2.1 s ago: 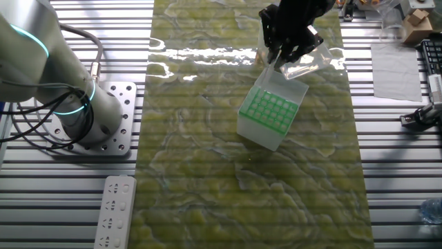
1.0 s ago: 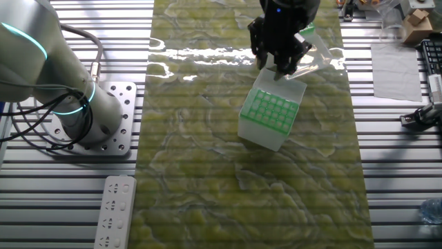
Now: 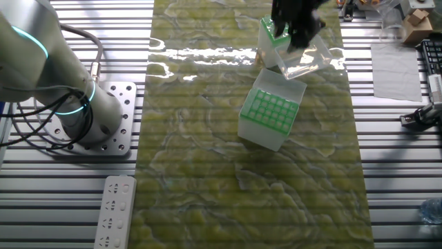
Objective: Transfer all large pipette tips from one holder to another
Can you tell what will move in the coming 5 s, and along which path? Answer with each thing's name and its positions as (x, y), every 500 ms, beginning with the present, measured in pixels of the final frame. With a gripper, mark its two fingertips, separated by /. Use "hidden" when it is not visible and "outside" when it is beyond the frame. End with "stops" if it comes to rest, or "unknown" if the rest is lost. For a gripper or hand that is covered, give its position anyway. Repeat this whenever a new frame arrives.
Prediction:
large clear pipette tip: (291, 42) (291, 42) (291, 42) (291, 42) (291, 42) (291, 42) (291, 42) (292, 40) (296, 25) (300, 13) (302, 12)
gripper: (281, 34)/(290, 46) (288, 13)/(294, 25) (296, 16)/(298, 22) (298, 20)/(300, 26) (297, 23)/(299, 31) (294, 26)/(296, 32) (294, 27)/(295, 33) (296, 26)/(296, 28) (302, 6)/(302, 9) outside outside

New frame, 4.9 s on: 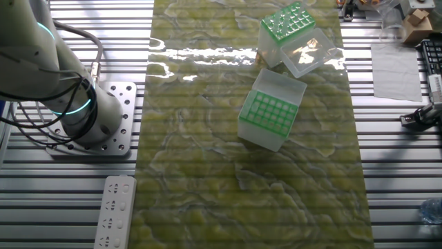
large clear pipette tip: (303, 9) (301, 22) (293, 40) (277, 62) (275, 67) (273, 71) (271, 72) (270, 72) (267, 78) (261, 103) (260, 109)
gripper: outside outside (301, 24)/(304, 27) (282, 51)/(285, 53) (278, 58)/(281, 61) (276, 61)/(279, 64) (275, 62)/(278, 64) (274, 61)/(277, 63) (270, 65)/(273, 68) (270, 70)/(273, 72) (270, 59)/(282, 69)

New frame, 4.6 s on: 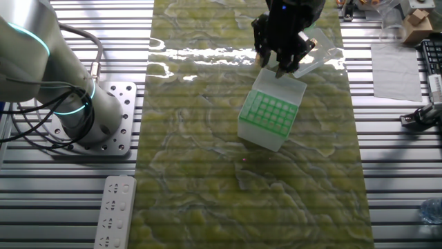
gripper: (269, 68)/(275, 72) (275, 49)/(287, 61) (285, 21)/(293, 34) (285, 4)/(291, 16) (292, 7)/(295, 12) (289, 8)/(293, 16) (288, 13)/(291, 19) stops

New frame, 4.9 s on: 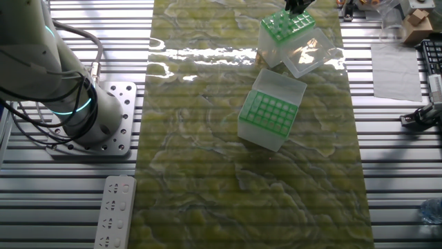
large clear pipette tip: (286, 29) (284, 29) (282, 29) (284, 22) (287, 12) (291, 8) (295, 5) (300, 3) (307, 32) (289, 60) (281, 64)
gripper: (288, 13)/(291, 18) (283, 18)/(286, 23) (285, 16)/(287, 19) (290, 6)/(292, 8) outside outside outside outside (307, 34)/(310, 36) (292, 48)/(295, 51) (280, 52)/(283, 55)

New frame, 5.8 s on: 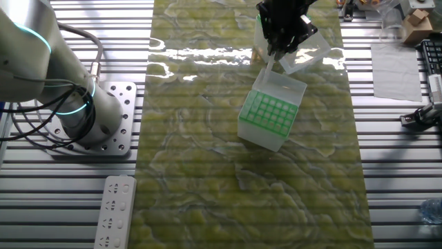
large clear pipette tip: (268, 71) (266, 77) (257, 99) (255, 104) stops
gripper: (273, 55)/(277, 58) (273, 60)/(276, 63) (272, 62)/(278, 66) (271, 54)/(284, 64) (280, 31)/(289, 43) (281, 5)/(286, 18) (285, 5)/(290, 16) (285, 10)/(289, 21) (283, 14)/(287, 22) (283, 17)/(285, 23) (280, 19)/(283, 24)

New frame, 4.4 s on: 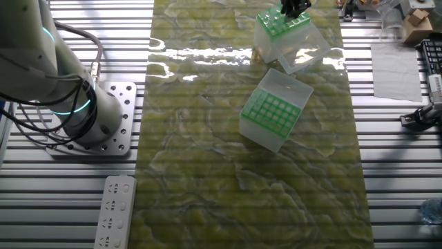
large clear pipette tip: (279, 33) (279, 33) (279, 33) (280, 28) (282, 21) (284, 14) (286, 8) (289, 4) (299, 12) (298, 32) (292, 54)
gripper: (284, 16)/(286, 22) (281, 19)/(283, 24) (281, 19)/(283, 24) (283, 13)/(284, 16) outside outside outside outside outside (301, 38)/(305, 40) (291, 59)/(295, 61)

